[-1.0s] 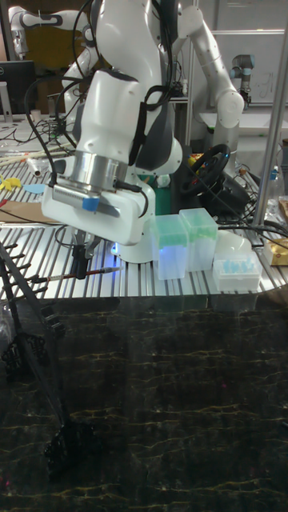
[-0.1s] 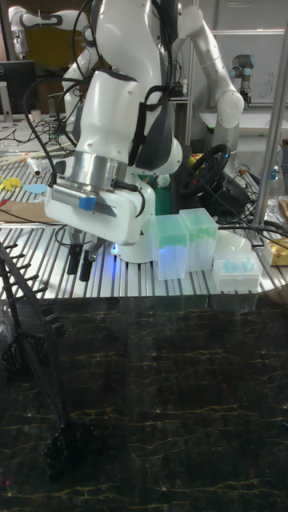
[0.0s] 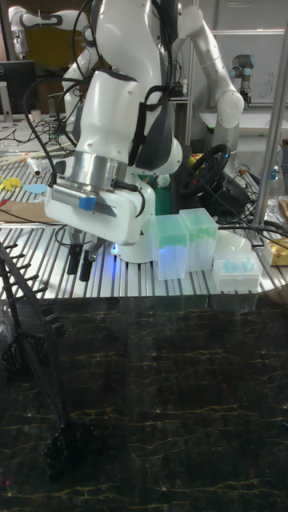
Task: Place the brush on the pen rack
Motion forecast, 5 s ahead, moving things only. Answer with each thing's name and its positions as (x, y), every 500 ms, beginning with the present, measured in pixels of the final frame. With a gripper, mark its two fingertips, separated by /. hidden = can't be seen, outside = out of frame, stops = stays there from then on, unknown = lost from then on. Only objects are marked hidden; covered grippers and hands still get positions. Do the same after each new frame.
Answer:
brown-handled calligraphy brush: hidden (39, 341) (40, 342) (42, 345) stops
robot gripper: (71, 274)/(84, 280) (64, 270)/(92, 284) (65, 266)/(101, 283) (71, 263)/(111, 279) (77, 260)/(116, 275) (85, 258)/(118, 270) (93, 255)/(119, 264) (101, 253)/(121, 259) (109, 250)/(122, 254) (117, 248)/(123, 249) (124, 246)/(129, 246)

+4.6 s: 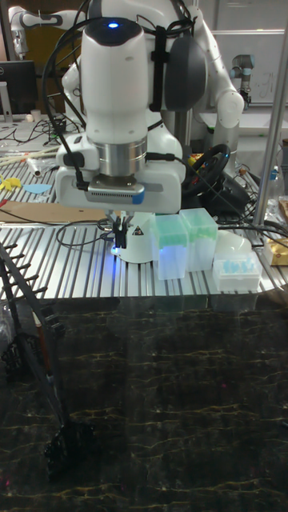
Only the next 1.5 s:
robot gripper: (118, 247)/(124, 247) (125, 246)/(131, 246) (132, 244)/(138, 244) (139, 242)/(144, 242)

